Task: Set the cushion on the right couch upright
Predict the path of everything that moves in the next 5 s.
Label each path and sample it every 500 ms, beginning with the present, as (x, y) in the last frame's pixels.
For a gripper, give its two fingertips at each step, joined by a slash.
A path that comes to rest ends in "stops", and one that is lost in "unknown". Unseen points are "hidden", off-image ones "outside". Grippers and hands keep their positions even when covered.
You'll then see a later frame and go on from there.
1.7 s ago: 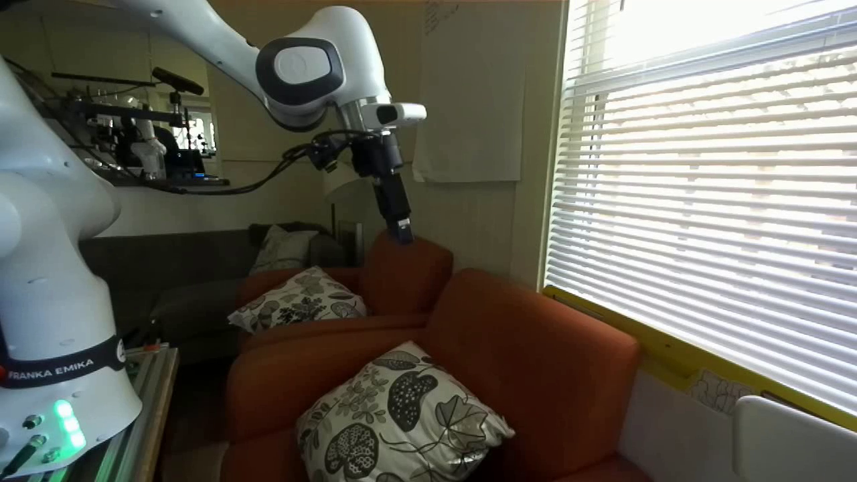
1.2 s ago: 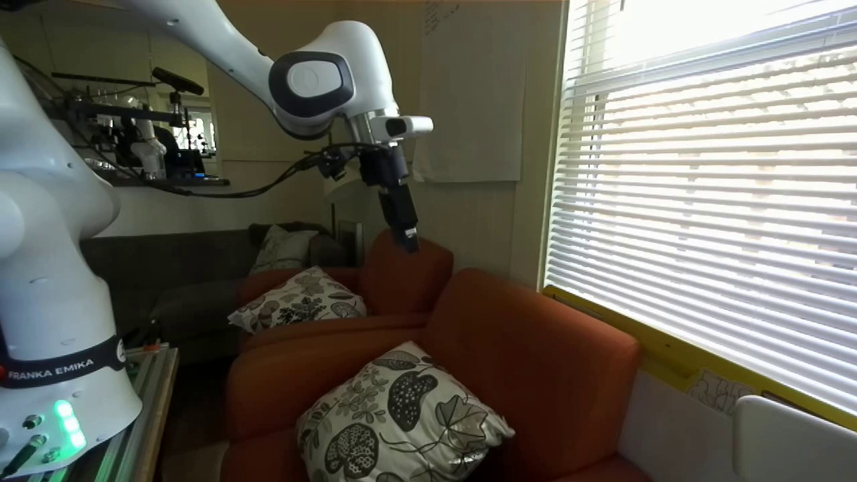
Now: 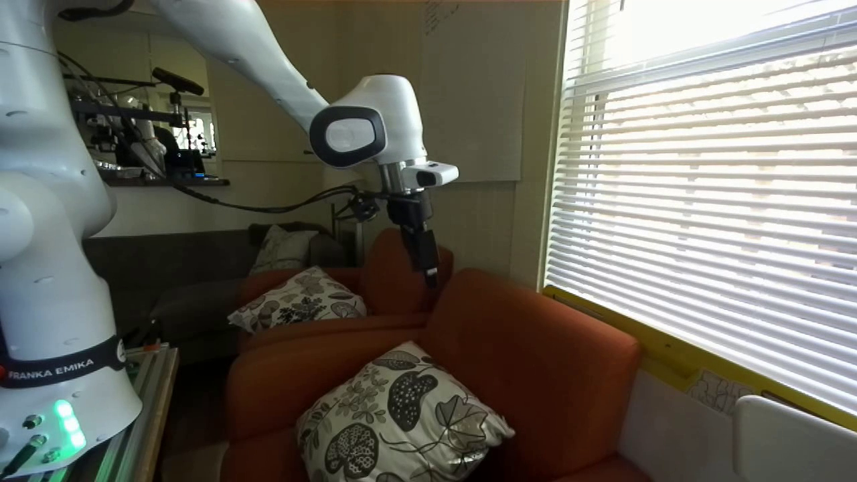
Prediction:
gripper: (435, 286)/(421, 272) (431, 292)/(418, 277) (430, 314)/(420, 295) (443, 351)/(440, 327) (448, 393)/(450, 368) (448, 392)/(451, 367) (451, 399)/(463, 376) (453, 414)/(469, 397) (455, 416)/(463, 409) (459, 413)/(461, 411) (458, 403)/(460, 400)

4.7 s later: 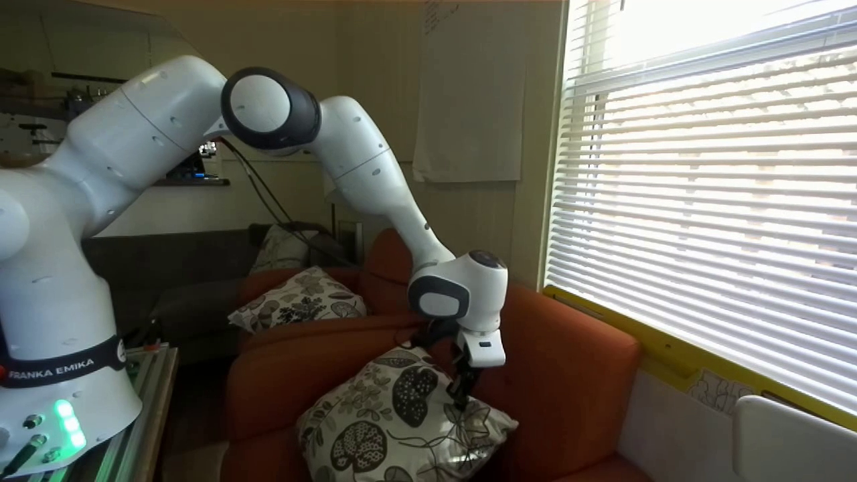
gripper: (462, 409)/(463, 407) (455, 391)/(457, 388) (488, 327)/(490, 323) (470, 322)/(472, 318) (424, 360)/(438, 337) (378, 398)/(409, 369) (411, 378)/(440, 353) (448, 303)/(472, 288) (470, 313)/(496, 303) (468, 359)/(492, 348) (466, 393)/(490, 379)

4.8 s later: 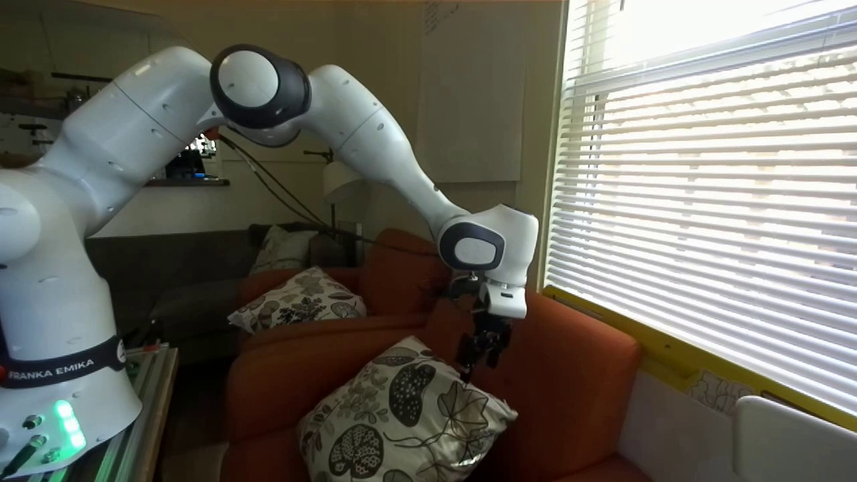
white leaf-patterned cushion: (399, 424) (399, 424) (399, 424) (400, 423) (399, 421) (394, 414) (399, 402) (420, 384) (449, 366) (474, 371) (477, 378)
gripper: (467, 381)/(492, 368) (467, 409)/(491, 393) (465, 418)/(479, 408) (469, 415)/(472, 412) (466, 411)/(469, 408) (458, 385)/(462, 382) (443, 356)/(447, 352) (450, 317)/(454, 312) (466, 280)/(469, 275) (490, 286)/(493, 282) (490, 301)/(502, 286)

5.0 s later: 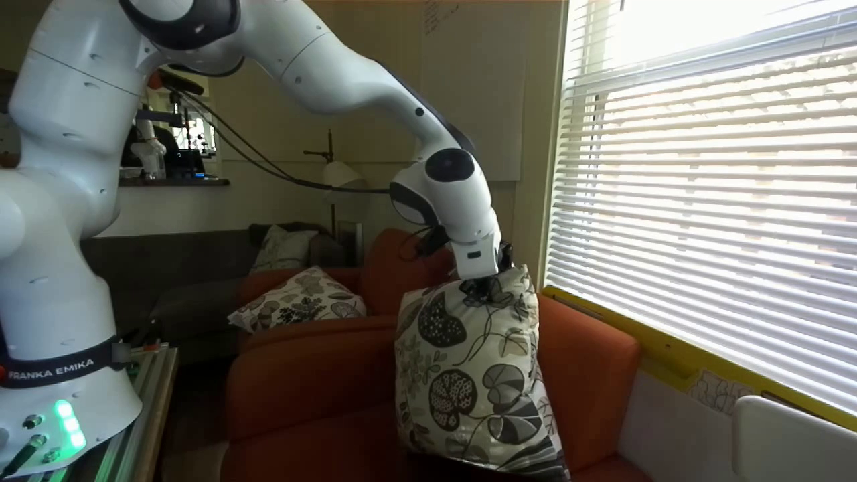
white leaf-patterned cushion: (477, 378) (416, 415) (356, 453) stops
gripper: (490, 301)/(502, 286) (464, 307)/(491, 282) (420, 331)/(452, 312) (381, 317)/(408, 305) (380, 337)/(408, 324) (396, 393)/(431, 389) (390, 407)/(424, 417) (406, 447)/(439, 447) (399, 473)/(427, 470) (406, 479)/(418, 477) (424, 465)/(427, 464)

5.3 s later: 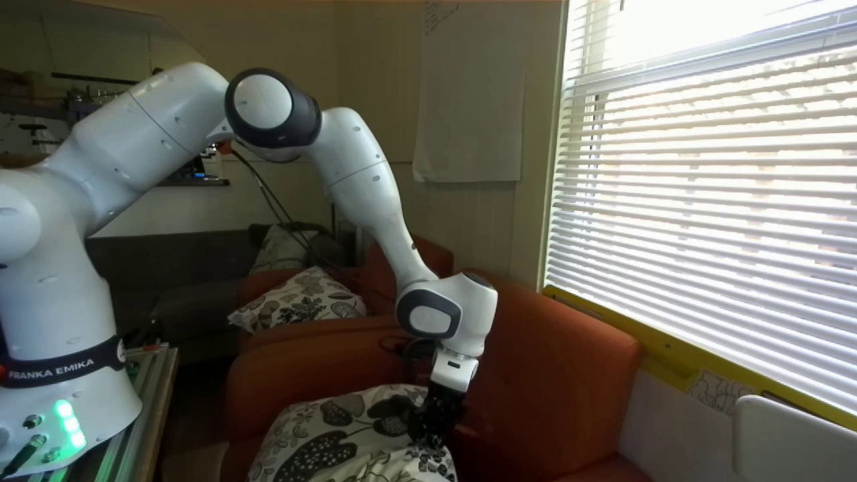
white leaf-patterned cushion: (355, 454) (368, 441) (409, 413) (445, 381) (437, 375) (427, 383) (427, 383) (427, 383) (427, 383) (431, 382) (436, 381)
gripper: (429, 450)/(432, 449) (429, 412)/(432, 410) (439, 344)/(441, 342) (444, 299)/(446, 298) (449, 314)/(451, 311) (462, 308)/(469, 294) (435, 303)/(447, 286) (388, 313)/(400, 298) (399, 338)/(403, 325) (441, 348)/(441, 346) (468, 340)/(468, 339)

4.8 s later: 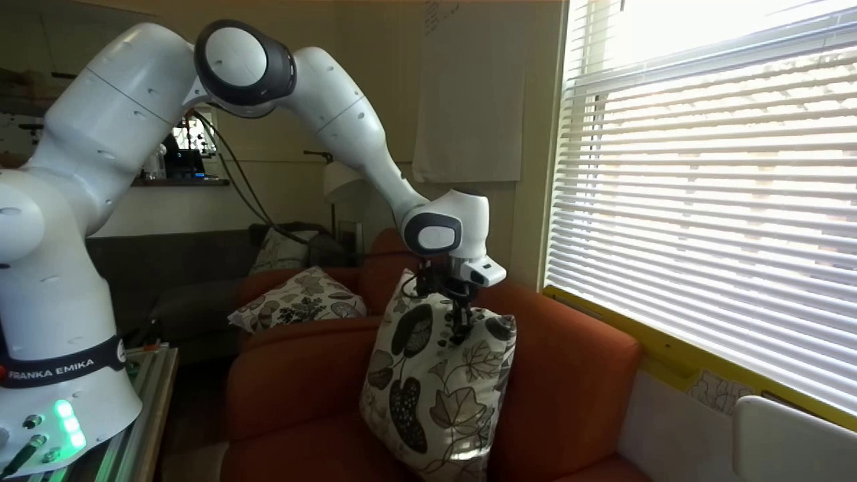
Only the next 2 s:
gripper: (461, 343)/(461, 343) (473, 338)/(472, 337) (462, 341)/(462, 340) (419, 324)/(420, 314) (377, 315)/(385, 293)

